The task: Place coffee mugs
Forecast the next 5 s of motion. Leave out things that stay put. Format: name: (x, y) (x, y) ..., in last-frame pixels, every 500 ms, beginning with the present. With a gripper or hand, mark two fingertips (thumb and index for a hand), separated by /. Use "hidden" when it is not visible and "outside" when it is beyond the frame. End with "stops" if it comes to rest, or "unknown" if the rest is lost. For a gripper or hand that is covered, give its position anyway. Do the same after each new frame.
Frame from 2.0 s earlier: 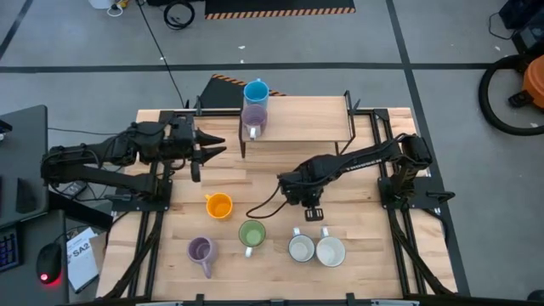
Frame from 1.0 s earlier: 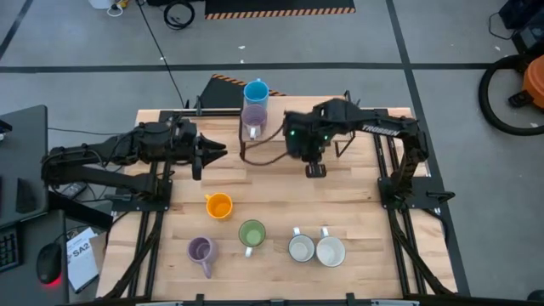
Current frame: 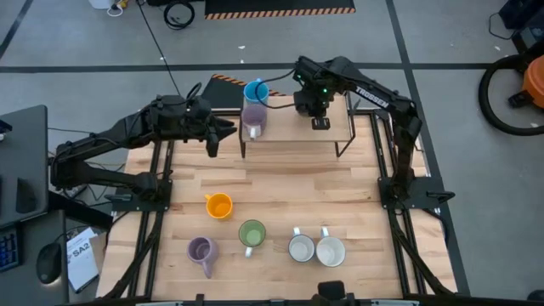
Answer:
dark gray mug: (307, 103) (305, 101) (305, 101) (306, 101) (306, 101) (306, 101) (305, 101) (301, 100) (297, 98) stops
human hand: outside outside outside outside outside (373, 297)/(388, 286) (366, 290)/(380, 278) (356, 287)/(369, 275) (357, 282)/(369, 271) (364, 279)/(378, 270) (361, 281)/(377, 272)
robot's right gripper: (309, 117)/(309, 115) (308, 116)/(308, 113) (307, 118)/(306, 112) (304, 114)/(304, 105) (312, 103)/(313, 90) (326, 93)/(329, 80) (324, 106)/(325, 94) (313, 110)/(315, 99) (317, 105)/(317, 93) (310, 93)/(313, 84) (303, 90)/(305, 81)

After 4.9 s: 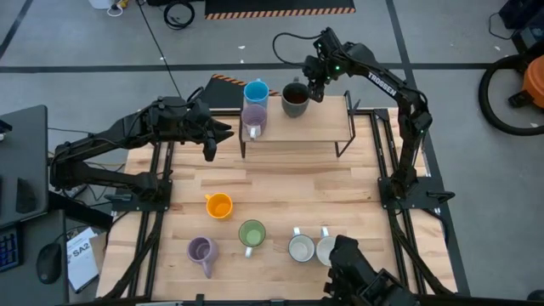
dark gray mug: (295, 99) (293, 100) (291, 101) (290, 102) (290, 102) (286, 99) stops
robot's left gripper: (232, 127)/(234, 133) (232, 128)/(234, 133) (233, 131)/(235, 136) (233, 134)/(235, 140) (233, 134)/(235, 140) (233, 134)/(235, 140) (233, 133)/(235, 139) (230, 152)/(230, 158) (216, 176)/(216, 182) (226, 184)/(229, 189) (236, 202)/(241, 204)
robot's right gripper: (304, 90)/(307, 81) (296, 87)/(298, 78) (312, 98)/(315, 89) (312, 110)/(315, 102) (306, 116)/(309, 108) (296, 113)/(299, 104) (295, 109)/(298, 100) (298, 117)/(301, 109) (283, 148)/(287, 139) (281, 184)/(284, 173) (293, 219)/(293, 206)

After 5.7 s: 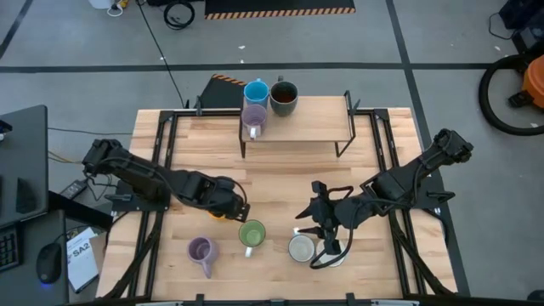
yellow mug: (219, 206) (219, 206) (219, 206) (219, 206) (219, 206) (220, 206) (220, 203) (240, 199) (257, 196) hidden hidden
robot's left gripper: (231, 212)/(236, 213) (230, 206)/(235, 208) (235, 216)/(239, 218) (238, 209)/(243, 211) (228, 209)/(237, 214) (226, 213)/(234, 218) (231, 213)/(232, 214) (247, 209)/(247, 210) (264, 193)/(264, 195) (284, 188)/(284, 189) (281, 189)/(281, 190)
robot's right gripper: (298, 231)/(296, 218) (298, 232)/(296, 219) (299, 230)/(297, 217) (295, 227)/(294, 214) (295, 227)/(294, 214) (295, 227)/(293, 214) (294, 226)/(293, 214) (297, 220)/(297, 207) (315, 194)/(317, 183) (324, 186)/(327, 176) (327, 186)/(331, 176)

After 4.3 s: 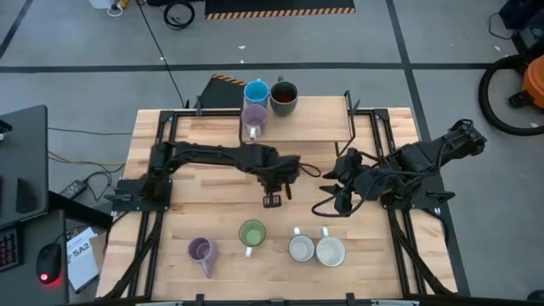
robot's left gripper: (278, 187)/(278, 188) (282, 189)/(282, 191) (276, 189)/(276, 190) (275, 186)/(275, 192) (275, 181)/(276, 191) (277, 184)/(278, 196) (261, 189)/(262, 198) (241, 181)/(241, 190) (228, 174)/(228, 182) (212, 162)/(213, 168) (205, 148)/(206, 153)
robot's right gripper: (320, 188)/(323, 177) (328, 186)/(332, 176) (322, 187)/(325, 177) (323, 194)/(325, 184) (328, 197)/(329, 185) (319, 202)/(319, 190) (298, 195)/(299, 184) (271, 191)/(273, 181) (263, 186)/(264, 176) (268, 194)/(270, 183) (270, 190)/(271, 179)

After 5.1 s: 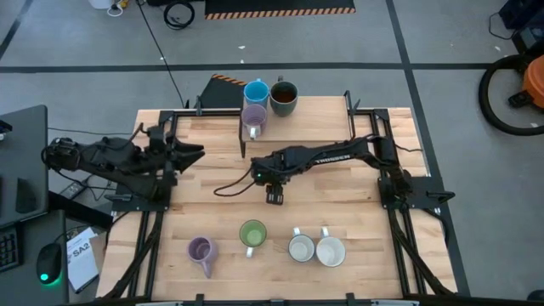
yellow mug: hidden hidden hidden hidden (302, 157) (309, 134) (316, 115) (318, 101) (314, 91) (310, 95) (309, 97)
human hand: outside outside outside outside outside outside outside outside (357, 302)/(366, 293) (350, 298)/(357, 287) (349, 298)/(356, 287)
robot's left gripper: (205, 147)/(205, 152) (203, 142)/(204, 147) (201, 137)/(203, 143) (202, 138)/(203, 143) (202, 139)/(204, 144) (203, 140)/(205, 145) (208, 140)/(210, 145) (214, 129)/(216, 133) stops
robot's right gripper: (270, 189)/(271, 178) (274, 187)/(274, 183) (281, 191)/(280, 189) (291, 187)/(290, 185) (307, 169)/(306, 166) (312, 146)/(311, 144) (318, 126)/(318, 124) (320, 114)/(319, 112) (315, 102)/(314, 101) (309, 106)/(309, 104) (308, 107)/(308, 104)

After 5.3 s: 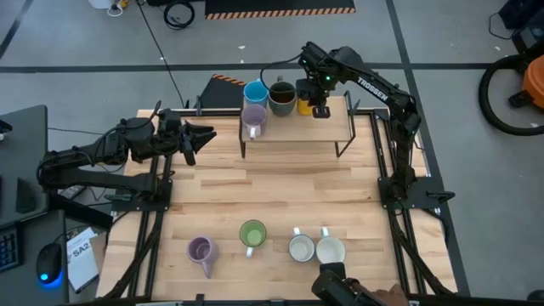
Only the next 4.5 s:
robot's left gripper: (214, 128)/(217, 132) (214, 128)/(217, 132) (214, 128)/(217, 132) (215, 129)/(217, 134) (217, 142)/(219, 146) (214, 151)/(216, 154) stops
robot's right gripper: (308, 107)/(307, 104) (306, 108)/(306, 104) (305, 109)/(305, 102) (306, 103)/(307, 94) (304, 111)/(306, 101) (298, 125)/(300, 115) (284, 158)/(285, 148) (283, 195)/(283, 184) (297, 228)/(297, 216) (319, 252)/(318, 240)

